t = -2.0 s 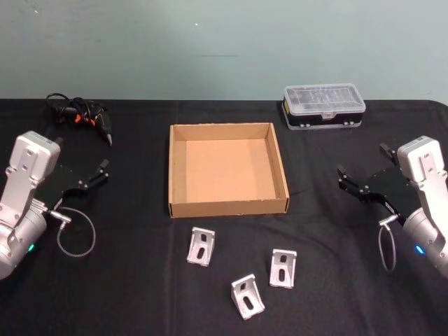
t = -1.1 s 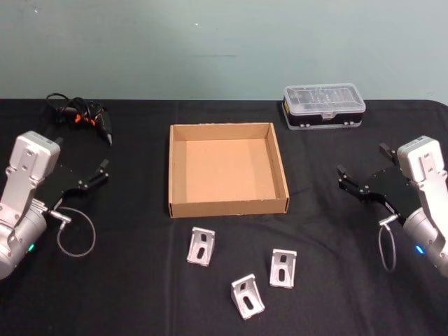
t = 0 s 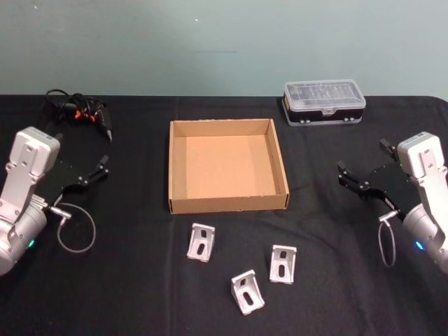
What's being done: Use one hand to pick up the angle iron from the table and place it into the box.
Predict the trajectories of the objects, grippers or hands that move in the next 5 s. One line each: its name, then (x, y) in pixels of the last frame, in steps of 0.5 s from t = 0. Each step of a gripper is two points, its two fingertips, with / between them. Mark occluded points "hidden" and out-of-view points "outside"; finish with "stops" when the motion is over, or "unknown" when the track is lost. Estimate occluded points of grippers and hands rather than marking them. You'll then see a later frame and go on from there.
silver angle bracket: (283, 266) (283, 266) (283, 266) (283, 266) (283, 266) (283, 266) (283, 266) (283, 266) (283, 266) (283, 267) (287, 254)
robot's right gripper: (342, 167)/(382, 145) (339, 159)/(379, 136) (330, 160)/(368, 127) (303, 221)/(326, 180) (294, 253)/(313, 215) (283, 270)/(299, 231) (281, 272)/(297, 235) (280, 270)/(294, 238) (281, 261)/(288, 245) (285, 255)/(287, 251) (289, 242)/(291, 237)

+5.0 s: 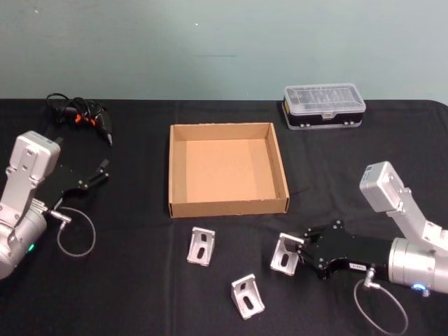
silver angle bracket: (287, 254) (290, 251) (288, 218) (275, 167) (262, 154) (255, 163) (252, 170) (252, 176) stops
robot's right gripper: (289, 242)/(291, 237) (293, 238)/(296, 234) (291, 212)/(294, 208) (280, 160)/(283, 156) (266, 148)/(269, 145) (258, 154)/(261, 151) (252, 162)/(261, 154) (250, 156)/(271, 134) (254, 189)/(276, 152) (250, 241)/(258, 196) (261, 282)/(255, 233)

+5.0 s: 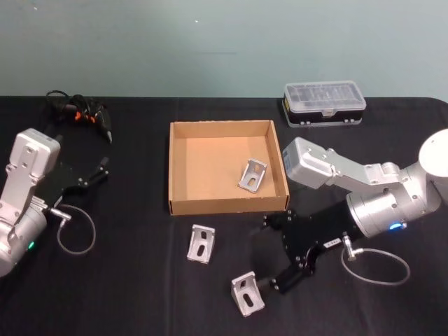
silver angle bracket: (247, 295) (247, 295) (247, 295) (247, 295) (247, 295) (247, 295) (243, 291) (234, 226) (234, 172) (230, 167) (224, 173)
robot's right gripper: (261, 282)/(255, 233) (262, 302)/(250, 255) (252, 300)/(240, 254) (247, 305)/(236, 260) (243, 301)/(235, 266) (242, 289)/(239, 275) (241, 282)/(240, 277) (232, 216)/(232, 211) (240, 161)/(241, 157) (229, 156)/(230, 152) (223, 167)/(224, 164)

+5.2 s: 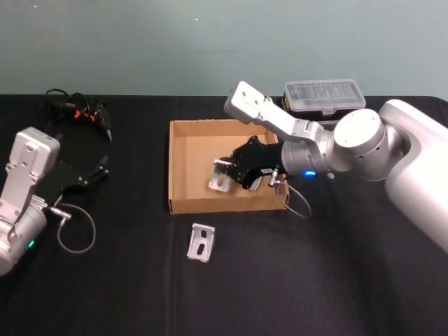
silver angle bracket: (201, 244) (201, 244) (201, 244) (201, 244) (201, 244) (201, 244) (201, 244) (201, 244) (201, 246) (202, 241) (214, 197)
robot's right gripper: (222, 168)/(224, 164) (222, 174)/(229, 156) (222, 165)/(241, 132) (217, 193)/(237, 155) (204, 237)/(221, 198) (195, 243)/(212, 207) (195, 248)/(212, 213) (197, 247)/(211, 219) (201, 240)/(207, 228) (204, 235)/(206, 231) (216, 188)/(218, 184)

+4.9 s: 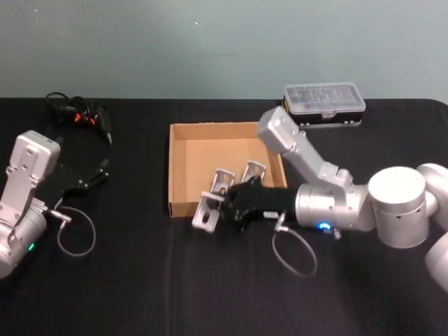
silver angle bracket: (208, 212) (235, 146) (239, 129) (222, 138) (222, 146) (225, 156) (227, 159) stops
robot's right gripper: (211, 203)/(213, 198) (246, 138)/(249, 134) (244, 123)/(247, 120) (226, 133)/(229, 130) (225, 138)/(228, 136) (228, 147)/(231, 145) (227, 151)/(233, 145) (221, 144)/(239, 126) (238, 136)/(268, 110) (284, 139)/(320, 115) (315, 152)/(354, 133)

